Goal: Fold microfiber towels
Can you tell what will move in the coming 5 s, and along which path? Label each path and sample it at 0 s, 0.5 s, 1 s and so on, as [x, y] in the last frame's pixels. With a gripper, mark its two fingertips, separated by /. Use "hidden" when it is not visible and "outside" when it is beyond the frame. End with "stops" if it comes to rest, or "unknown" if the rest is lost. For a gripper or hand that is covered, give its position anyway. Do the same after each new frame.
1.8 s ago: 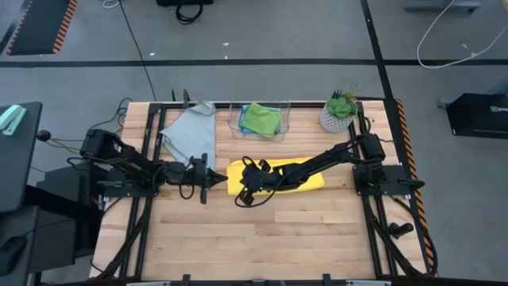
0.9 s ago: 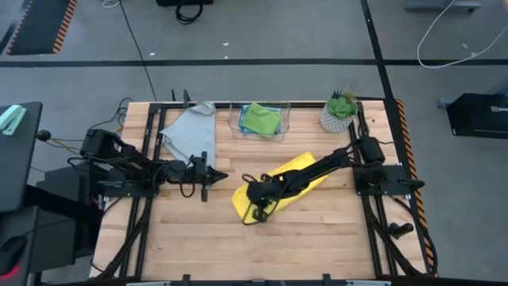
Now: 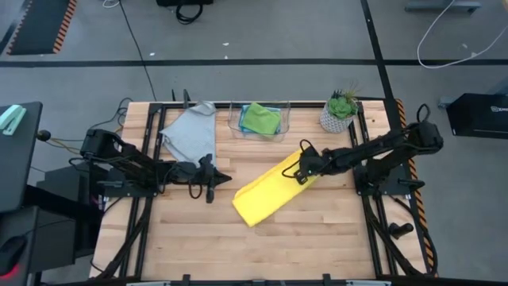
yellow microfiber towel: [278, 188] [269, 188] [271, 189] [276, 195] stops
robot's left gripper: [232, 178]/[232, 179] [227, 189]/[227, 189] [234, 203]/[234, 203] [248, 228]/[248, 228] [239, 233]/[239, 233] [246, 235]/[243, 243] [251, 236]/[248, 246] [260, 236]/[257, 244] [259, 231]/[259, 232] [263, 229]/[263, 229] [266, 221]/[266, 221]
robot's right gripper: [305, 166]/[305, 166] [283, 160]/[283, 159] [277, 182]/[278, 182] [279, 201]/[279, 201] [276, 215]/[276, 213] [264, 231]/[265, 222] [275, 256]/[275, 244] [277, 252]/[278, 239] [278, 253]/[279, 240] [283, 254]/[285, 236] [280, 248]/[283, 233]

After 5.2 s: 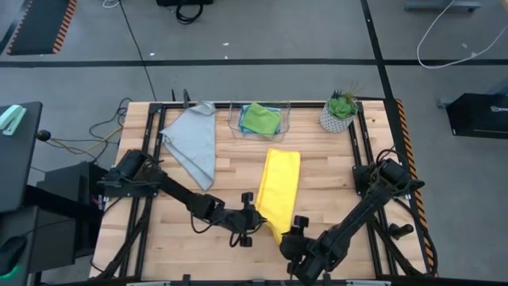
yellow microfiber towel: [278, 195] [279, 191] [279, 189] [279, 189] [279, 189] [278, 189] [277, 188] [278, 182] [279, 172] [280, 168] [281, 168]
robot's left gripper: [267, 219]/[267, 220] [270, 205]/[270, 205] [267, 201]/[267, 202] [266, 206]/[266, 206] [267, 204]/[267, 204] [267, 203]/[267, 203] [260, 198]/[259, 204] [244, 183]/[244, 186] [242, 172]/[242, 173] [242, 159]/[242, 160] [241, 166]/[242, 168]
robot's right gripper: [281, 245]/[283, 234] [282, 233]/[286, 222] [291, 226]/[300, 211] [284, 221]/[291, 211] [277, 221]/[285, 207] [282, 217]/[283, 216] [281, 220]/[281, 219] [280, 202]/[280, 202] [295, 162]/[295, 162] [295, 153]/[296, 152] [286, 157]/[293, 149]

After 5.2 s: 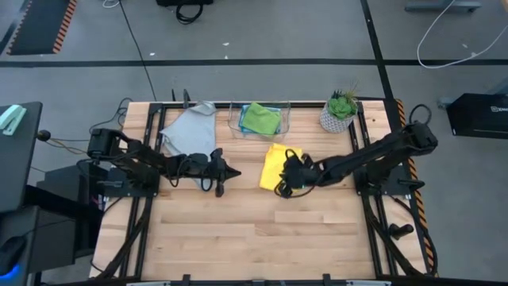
yellow microfiber towel: [281, 168] [279, 180] [279, 190] [279, 191] [279, 191] [279, 191] [279, 190] stops
robot's left gripper: [241, 173]/[241, 173] [241, 181]/[241, 182] [252, 185]/[252, 190] [263, 172]/[265, 182] [265, 177]/[265, 180] [264, 172]/[266, 182] [266, 176]/[266, 177] [268, 167]/[268, 167] [267, 166]/[268, 167] [267, 165]/[268, 166] [262, 158]/[264, 168]
robot's right gripper: [280, 174]/[283, 170] [279, 195]/[280, 195] [279, 210]/[279, 210] [277, 209]/[277, 209] [276, 210]/[276, 209] [275, 210]/[275, 210] [275, 209]/[275, 209] [276, 208]/[277, 204] stops

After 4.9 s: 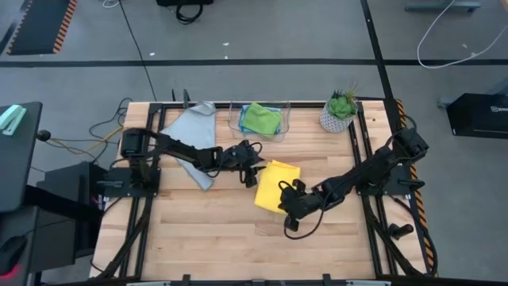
robot's left gripper: [265, 161]/[266, 167] [259, 192]/[255, 201] [260, 198]/[256, 207] [260, 203]/[260, 204] [262, 199]/[262, 199] [263, 197]/[263, 198] [262, 197]/[262, 198] [261, 179]/[261, 180] [260, 171]/[260, 171] [257, 184]/[257, 184] [257, 192]/[257, 192]
robot's right gripper: [279, 208]/[279, 207] [284, 220]/[285, 212] [285, 220]/[286, 210] [284, 220]/[287, 208] [283, 215]/[286, 201] [285, 219]/[289, 208] [290, 211]/[291, 210] [290, 196]/[291, 196] [291, 186]/[291, 186] [291, 199]/[296, 190] [284, 189]/[284, 189]

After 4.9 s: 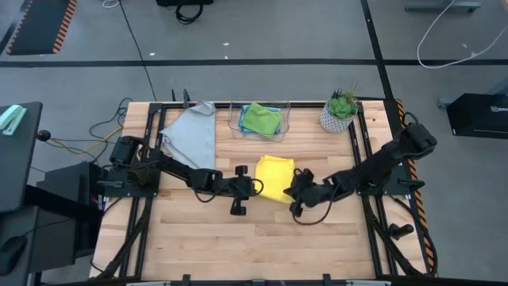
yellow microfiber towel: [274, 179] [275, 180] [276, 181] [276, 180] [276, 179] [276, 174] [273, 166] [269, 158] [265, 153] stops
robot's left gripper: [257, 192]/[257, 192] [257, 192]/[257, 192] [257, 190]/[257, 190] [259, 188]/[259, 188] [261, 184]/[261, 186] [252, 173]/[253, 181] [230, 167]/[231, 173] stops
robot's right gripper: [284, 193]/[285, 192] [288, 188]/[288, 188] [286, 199]/[288, 191] [273, 203]/[277, 193] [276, 198]/[277, 197] [279, 183]/[279, 183] [279, 162]/[279, 162] [273, 153]/[273, 153] [270, 149]/[270, 148] [266, 152]/[266, 151] [263, 142]/[265, 133]

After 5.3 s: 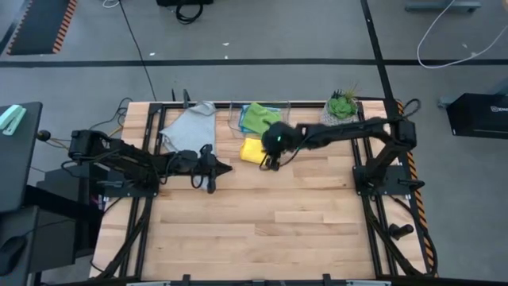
yellow microfiber towel: [260, 153] [259, 161] [258, 169] [256, 175] [256, 175] [253, 176] [250, 176] [247, 176] [246, 177] stops
robot's left gripper: [232, 168]/[232, 169] [233, 166]/[233, 166] [233, 171]/[233, 172] [238, 161]/[241, 171] [244, 168]/[245, 175] [244, 176]/[244, 176] [240, 175]/[240, 176] [236, 174]/[236, 175] [234, 178]/[234, 179] stops
robot's right gripper: [262, 150]/[264, 145] [257, 154]/[257, 154] [254, 181]/[254, 181] [250, 186]/[251, 182] [252, 185]/[254, 178] [263, 173]/[268, 165] [263, 172]/[268, 163] [255, 170]/[255, 169] [254, 160]/[258, 155] [251, 161]/[255, 154] [250, 160]/[251, 157]

